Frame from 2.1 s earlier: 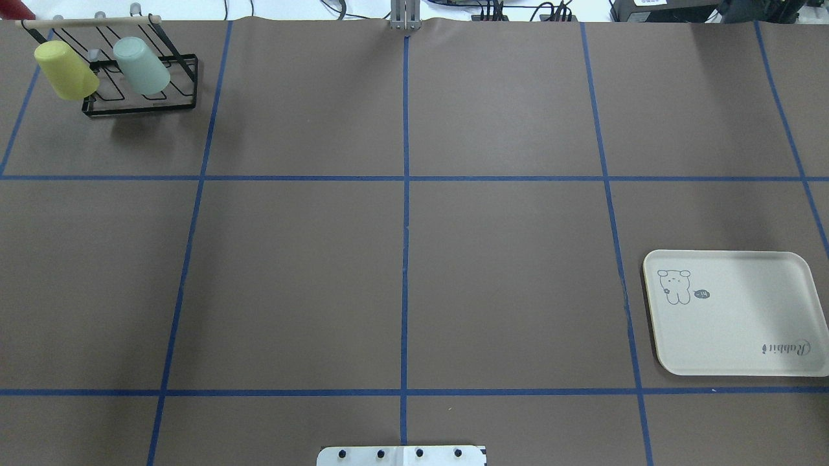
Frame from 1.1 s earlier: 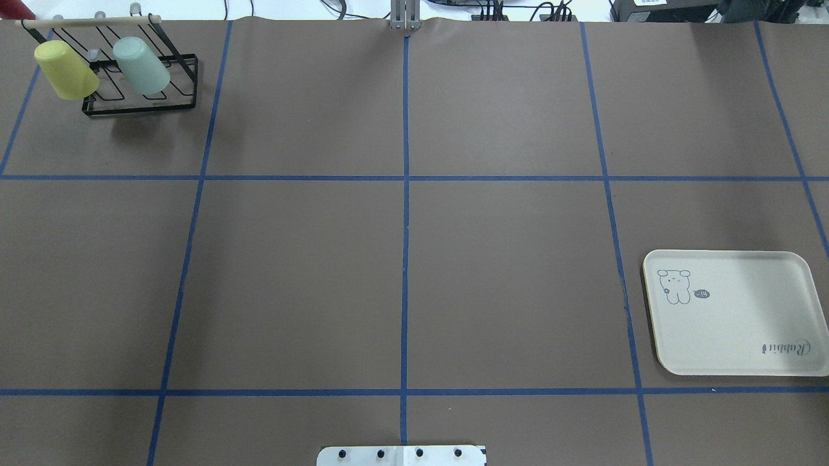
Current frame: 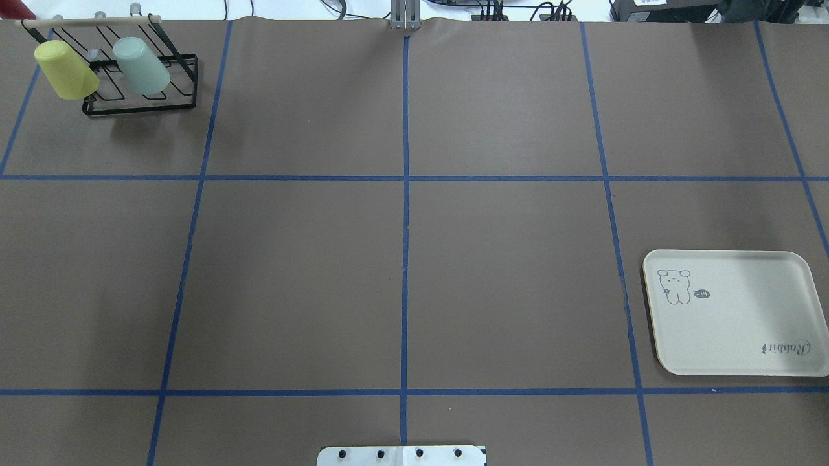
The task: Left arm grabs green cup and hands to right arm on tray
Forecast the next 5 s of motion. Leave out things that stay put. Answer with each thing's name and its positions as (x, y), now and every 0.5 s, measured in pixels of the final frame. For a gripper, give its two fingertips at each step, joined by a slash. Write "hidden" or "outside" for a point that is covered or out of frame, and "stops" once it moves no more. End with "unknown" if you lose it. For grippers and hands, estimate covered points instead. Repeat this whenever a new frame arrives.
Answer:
pale green cup: (141, 66) (141, 66) (141, 66) (141, 66) (141, 66) (141, 66) (141, 66) (136, 63) (120, 55) (105, 46) (157, 62)
robot's left gripper: outside (26, 111)/(79, 112) (79, 81)/(131, 84) (96, 66)/(147, 70) (103, 59)/(153, 64) (108, 58)/(157, 62) (112, 59)/(160, 64) (118, 58)/(158, 63) (102, 35)/(137, 39) (77, 33)/(116, 37) (89, 41)/(133, 40)

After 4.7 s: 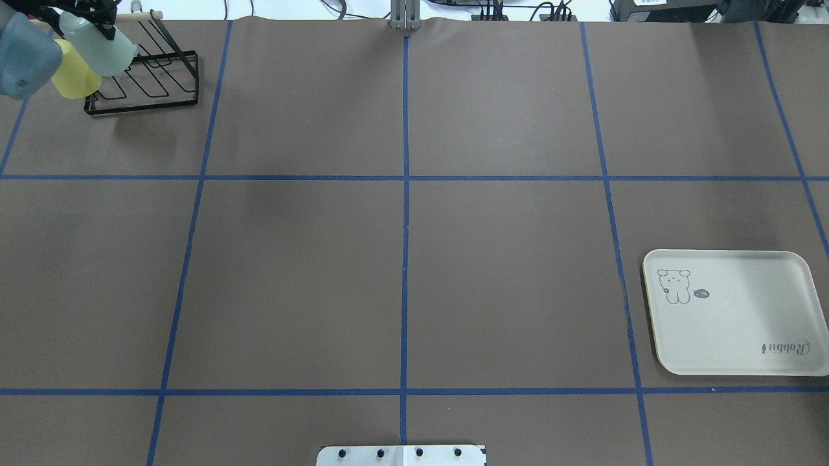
pale green cup: (98, 43) (197, 76) (296, 109) (383, 136) (425, 137) (445, 123) (448, 114) (440, 119) (432, 124) (444, 141) (456, 158)
robot's left gripper: (68, 31)/(110, 35) (139, 69)/(181, 62) (281, 129)/(320, 107) (360, 146)/(392, 109) (399, 159)/(424, 111) (432, 145)/(444, 83) (418, 154)/(421, 85) (409, 160)/(411, 91) (413, 163)/(415, 93) (424, 184)/(428, 111) (434, 197)/(437, 124)
robot's right gripper: outside outside (762, 146)/(798, 140) (682, 128)/(718, 132) (605, 131)/(639, 146) (539, 138)/(563, 171) (502, 132)/(517, 177) (496, 144)/(503, 192) (477, 154)/(481, 204) (466, 160)/(466, 211) (470, 162)/(464, 211)

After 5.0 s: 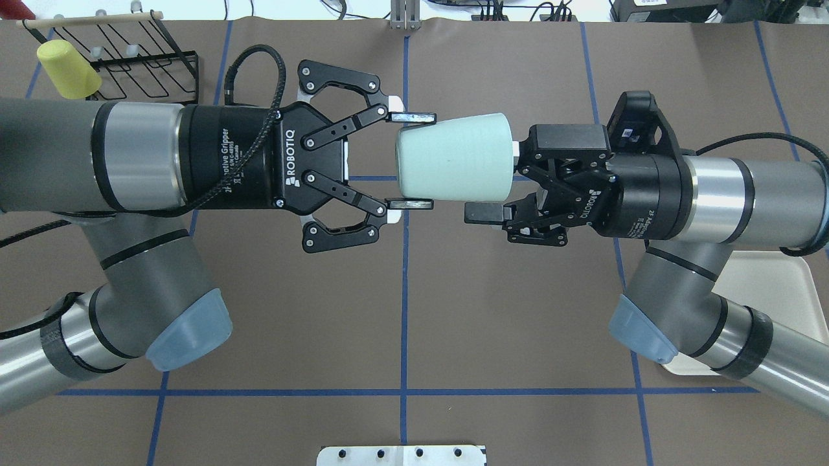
pale green cup: (456, 158) (463, 165) (469, 171) (478, 169) (493, 157) (542, 129) (614, 160) (690, 201) (742, 252) (760, 280) (764, 291)
robot's left gripper: (433, 197)/(436, 123) (445, 207)/(447, 133) (454, 219)/(456, 145) (445, 233)/(446, 126) (388, 212)/(389, 116) (310, 182)/(328, 109) (240, 142)/(277, 89) (187, 135)/(236, 101) (171, 136)/(222, 104) stops
robot's right gripper: (470, 162)/(464, 211) (471, 174)/(464, 212) (471, 193)/(469, 203) (472, 196)/(471, 199) (501, 157)/(500, 160) (549, 143)/(549, 145) (623, 160)/(623, 161) (707, 198)/(708, 198) (756, 253)/(757, 253) (774, 279)/(776, 279) (775, 287)/(777, 287)

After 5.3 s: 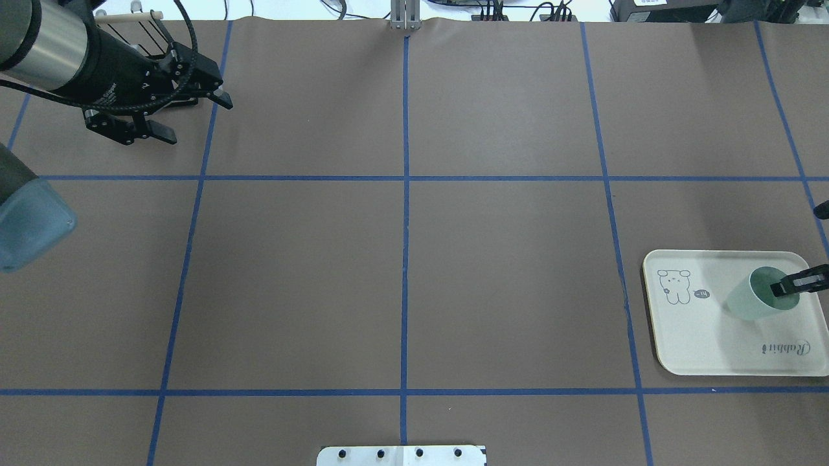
robot's left gripper: (177, 136)/(228, 105) (177, 135)/(227, 104) (127, 127)/(179, 96) outside/(49, 114) outside outside outside stops
robot's right gripper: (774, 290)/(776, 289) (763, 292)/(786, 287) (791, 268)/outside (822, 208)/outside outside outside outside outside outside stops

